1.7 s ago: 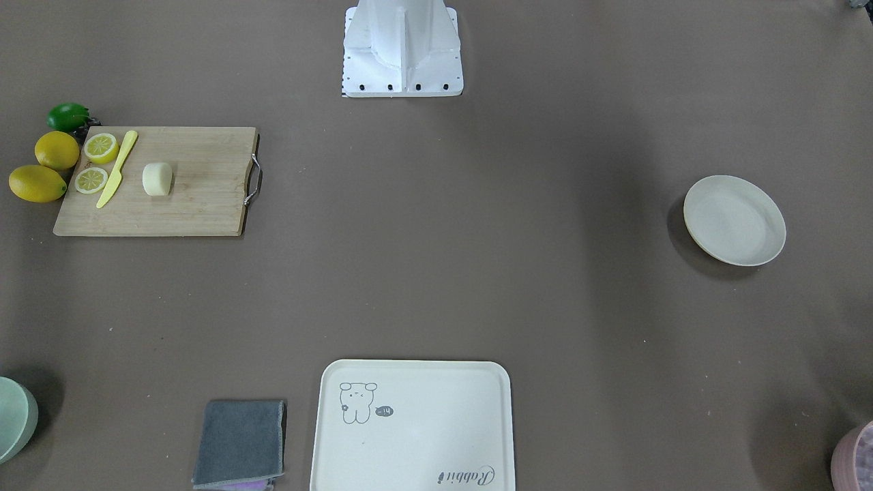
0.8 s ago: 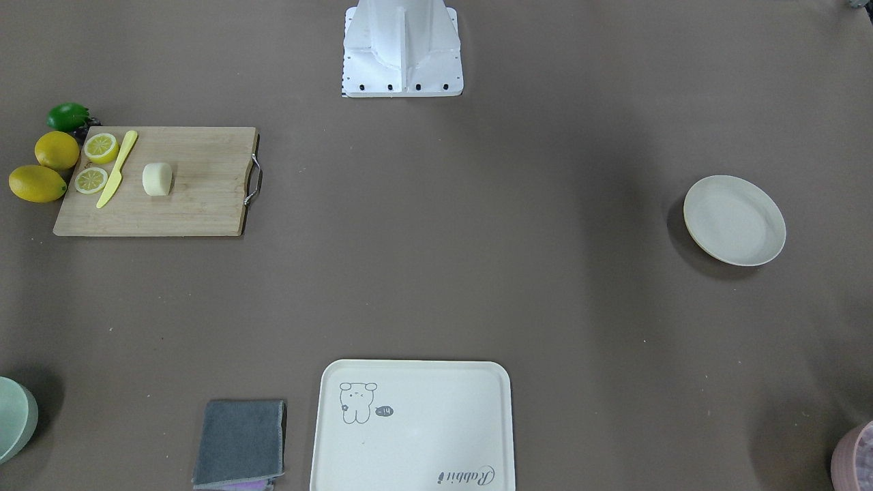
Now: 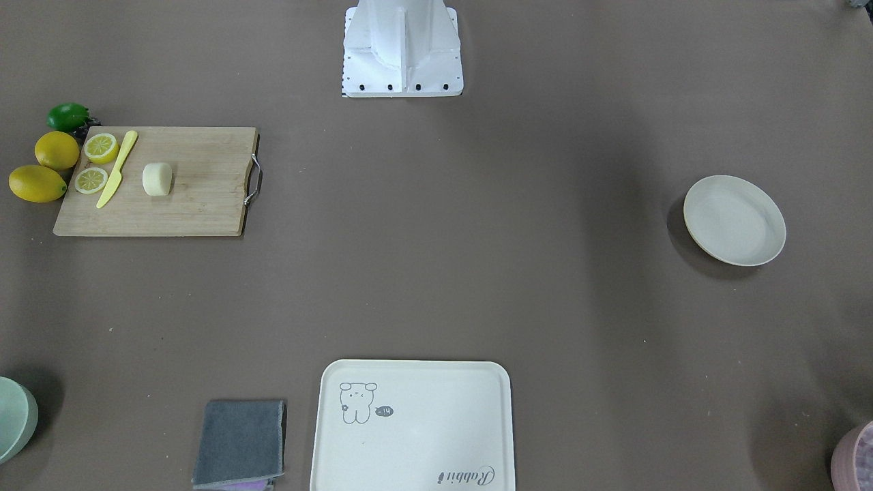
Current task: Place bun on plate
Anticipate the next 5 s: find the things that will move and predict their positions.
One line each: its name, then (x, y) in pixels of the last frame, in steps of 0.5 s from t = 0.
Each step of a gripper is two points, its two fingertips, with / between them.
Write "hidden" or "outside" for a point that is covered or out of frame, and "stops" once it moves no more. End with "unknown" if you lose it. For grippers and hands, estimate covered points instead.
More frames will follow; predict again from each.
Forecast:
round white plate: (735, 221) (735, 221) (735, 221) (735, 221) (735, 221) (735, 221) (735, 226) (735, 233) (725, 240) (714, 247) (613, 251)
robot's left gripper: outside outside outside/(864, 234) (863, 250)/(822, 240) (830, 251)/(791, 240) (805, 253)/(768, 240) (797, 253)/(766, 242) (782, 251)/(776, 249) (777, 252)/(774, 251) (764, 261)/(762, 260) (677, 280)/(675, 280)

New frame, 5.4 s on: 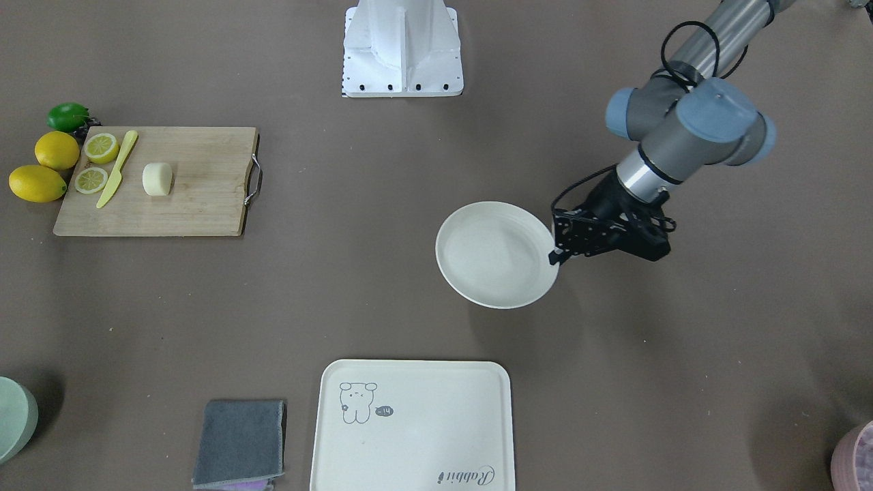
round white plate: (498, 255) (459, 234) (421, 213) (401, 202) stops
pale steamed bun: (157, 179) (157, 179) (157, 179) (157, 179) (157, 179) (157, 179) (157, 179) (157, 179) (157, 181) (166, 187) (219, 198)
robot's left gripper: (557, 264)/(555, 263) (471, 215)/(469, 215) (461, 203)/(444, 196) (522, 231)/(478, 216) (634, 272)/(585, 262) (745, 314)/(690, 306) (776, 317)/(720, 310) (789, 312)/(731, 305) (792, 314)/(734, 307) (790, 315)/(732, 309) (776, 311)/(718, 303)
robot's right gripper: outside outside outside (32, 280)/outside (112, 259)/(53, 275) (149, 210)/(97, 221) (181, 183)/(134, 193) (182, 176)/(136, 183) (177, 177)/(141, 182) (176, 186)/(168, 188) (220, 200)/(213, 203)

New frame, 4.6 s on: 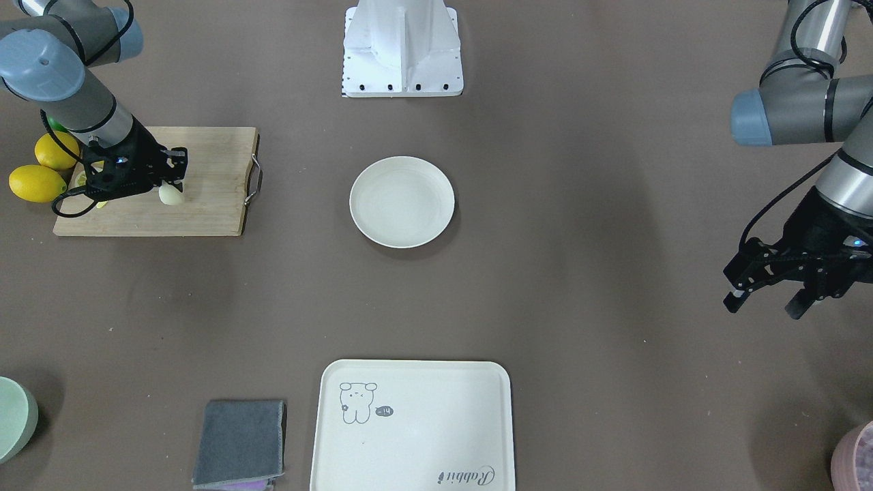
pale steamed bun: (170, 190) (233, 201) (294, 192) (355, 180) (396, 176) (403, 187) (408, 206) stops
robot's left gripper: (789, 315)/(731, 308) (765, 309)/(707, 301) (728, 304)/(672, 293) (720, 303)/(666, 290) (720, 302)/(666, 291) (724, 302)/(671, 291) (727, 301)/(675, 289) (734, 303)/(681, 292) (811, 313)/(760, 310) outside outside
robot's right gripper: (182, 189)/(174, 190) (241, 200)/(233, 203) (333, 189)/(328, 192) (379, 173)/(374, 176) (404, 179)/(400, 182) (415, 174)/(387, 190) (421, 166)/(380, 190) (412, 178)/(368, 202) (339, 217)/(288, 241) (207, 245)/(148, 267) (54, 251)/outside

